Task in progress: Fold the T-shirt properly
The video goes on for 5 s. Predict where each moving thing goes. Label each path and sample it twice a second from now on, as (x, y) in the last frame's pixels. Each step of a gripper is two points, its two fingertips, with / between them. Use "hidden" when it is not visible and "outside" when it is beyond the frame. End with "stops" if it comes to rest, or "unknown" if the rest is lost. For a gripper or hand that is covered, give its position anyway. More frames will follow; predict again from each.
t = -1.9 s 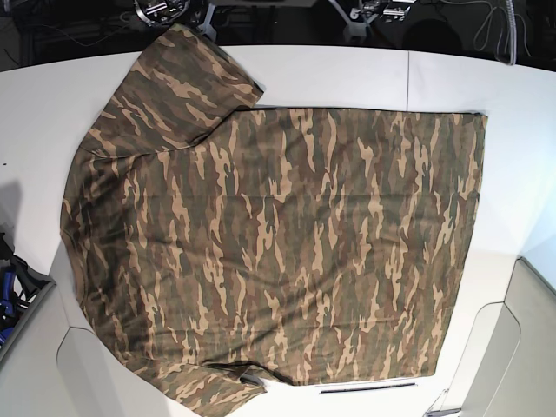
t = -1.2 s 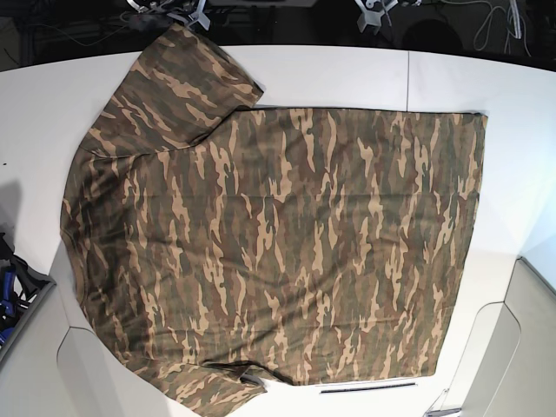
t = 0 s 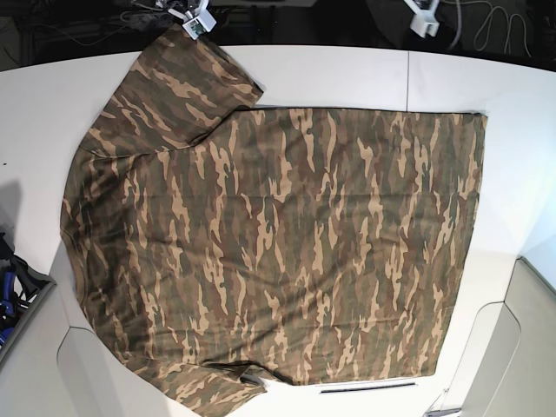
robot's left gripper: (379, 0)/outside (442, 42)/(434, 41) (475, 76)/(467, 74) (498, 107)/(477, 102) (501, 122)/(480, 117) (502, 124)/(481, 119) (512, 142)/(490, 140) (487, 148)/(465, 147) (481, 140)/(460, 138) (451, 137)/(439, 135) (446, 136)/(445, 136)
robot's right gripper: outside (227, 32)/(225, 33) (148, 88)/(136, 92) (96, 107)/(74, 109) (103, 94)/(83, 92) (163, 89)/(144, 90) (172, 97)/(172, 97) (172, 97)/(172, 97) (172, 97)/(172, 97) (172, 97)/(172, 97) (171, 90)/(170, 90)

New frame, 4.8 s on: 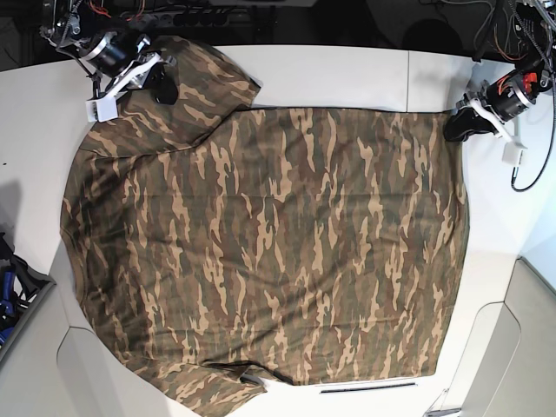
camouflage T-shirt: (260, 233) (261, 254) (262, 274) (262, 290) (262, 297) stops
robot's left gripper: (446, 137)/(444, 137) (468, 158)/(466, 158) (477, 202)/(475, 202) (453, 226)/(451, 226) (438, 256)/(436, 256) (436, 262)/(416, 261) (468, 267)/(451, 272) (470, 242)/(454, 247) (470, 230)/(450, 235) (444, 231)/(423, 236) (443, 229)/(441, 229)
robot's right gripper: (173, 96)/(173, 96) (141, 115)/(141, 115) (116, 189)/(116, 189) (115, 244)/(114, 244) (118, 280)/(117, 280) (131, 288)/(118, 281) (115, 286)/(90, 277) (70, 249)/(48, 235) (70, 224)/(50, 209) (107, 232)/(86, 220) (112, 219)/(110, 218)

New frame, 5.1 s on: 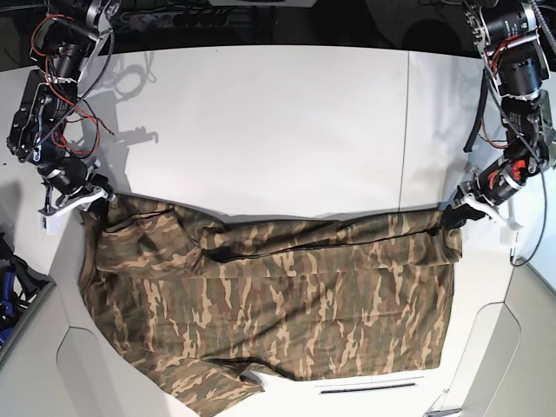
camouflage T-shirt: (262, 297) (260, 271) (257, 246) (260, 210) (257, 193) (252, 183) (251, 180) stops
robot's left gripper: (447, 228)/(445, 229) (451, 203)/(449, 203) (456, 173)/(453, 172) (476, 140)/(474, 139) (469, 116)/(467, 115) (464, 107)/(462, 106) (465, 100)/(459, 98) (509, 119)/(494, 115) (534, 175)/(517, 172) (492, 215)/(469, 209) (490, 254)/(468, 257)
robot's right gripper: (113, 215)/(111, 215) (106, 195)/(105, 194) (101, 153)/(100, 153) (89, 120)/(87, 120) (77, 105)/(76, 105) (67, 103)/(66, 103) (67, 98)/(65, 98) (50, 117)/(31, 114) (16, 195)/outside (38, 234)/(19, 227) (49, 262)/(34, 250)

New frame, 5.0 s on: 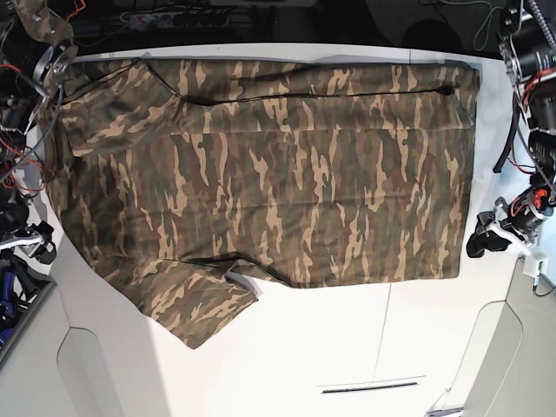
camouflage T-shirt: (251, 178) (251, 178) (250, 178) (250, 178) (250, 178) (252, 176) (254, 170) (255, 161) (251, 146) (249, 141) (249, 141)
robot's left gripper: (490, 254)/(468, 257) (463, 254)/(443, 263) (437, 257)/(426, 262) (430, 256)/(429, 257) (431, 259)/(429, 260) (439, 257)/(438, 258) (448, 273)/(447, 273) (461, 233)/(460, 233) (464, 197)/(463, 198) (463, 183)/(462, 183) (463, 183)/(462, 183)
robot's right gripper: (49, 262)/(34, 250) (59, 260)/(44, 249) (63, 261)/(47, 249) (69, 254)/(55, 241) (102, 257)/(85, 249) (103, 253)/(102, 253) (104, 268)/(103, 267) (90, 251)/(89, 251) (90, 204)/(89, 204) (101, 191)/(84, 190) (110, 237)/(86, 235)

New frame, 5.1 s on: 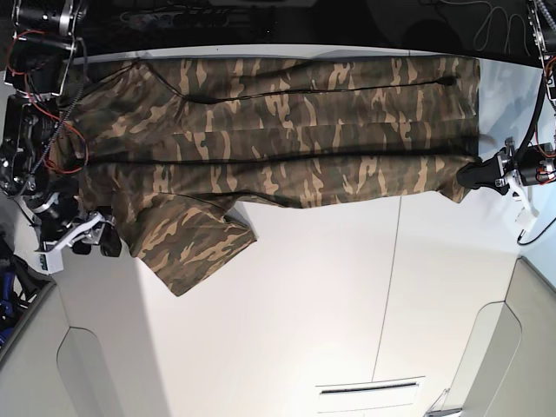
camouflage T-shirt: (249, 141) (249, 141) (252, 137) (255, 134) (259, 127) (261, 117) (261, 113) stops
robot's left gripper: (463, 183)/(462, 183) (461, 183)/(460, 184) (457, 183)/(457, 183) (467, 187)/(467, 187) (473, 175)/(472, 175) (478, 152)/(477, 151) (469, 132)/(468, 132) (477, 139)/(466, 132) (507, 168)/(492, 161) (484, 117)/(466, 113) (462, 112)/(446, 108)
robot's right gripper: (116, 251)/(90, 250) (154, 262)/(129, 257) (160, 255)/(159, 255) (148, 261)/(148, 261) (121, 208)/(120, 208) (119, 161)/(118, 161) (120, 133)/(107, 136) (130, 147)/(103, 152) (117, 164)/(116, 164) (123, 137)/(123, 137) (124, 137)/(123, 137)

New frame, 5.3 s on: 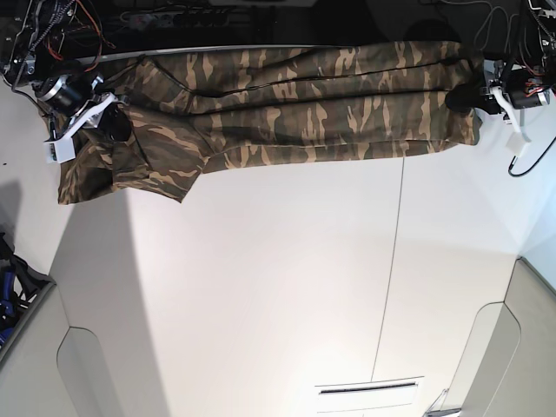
camouflage T-shirt: (258, 112) (273, 124) (287, 136) (283, 140) (266, 138) (260, 137) stops
robot's left gripper: (453, 104)/(450, 104) (461, 139)/(460, 138) (486, 173)/(484, 173) (491, 195)/(489, 194) (421, 198)/(418, 196) (382, 181)/(379, 179) (355, 161)/(351, 158) (332, 171)/(310, 153) (306, 155)/(281, 129) (340, 182)/(340, 182) (328, 158)/(328, 157)
robot's right gripper: (125, 138)/(125, 138) (127, 142)/(126, 142) (127, 169)/(127, 169) (129, 170)/(124, 170) (127, 168)/(123, 168) (121, 174)/(117, 174) (117, 177)/(112, 177) (117, 176)/(112, 176) (127, 173)/(105, 174) (113, 171)/(92, 170) (105, 170)/(84, 169)

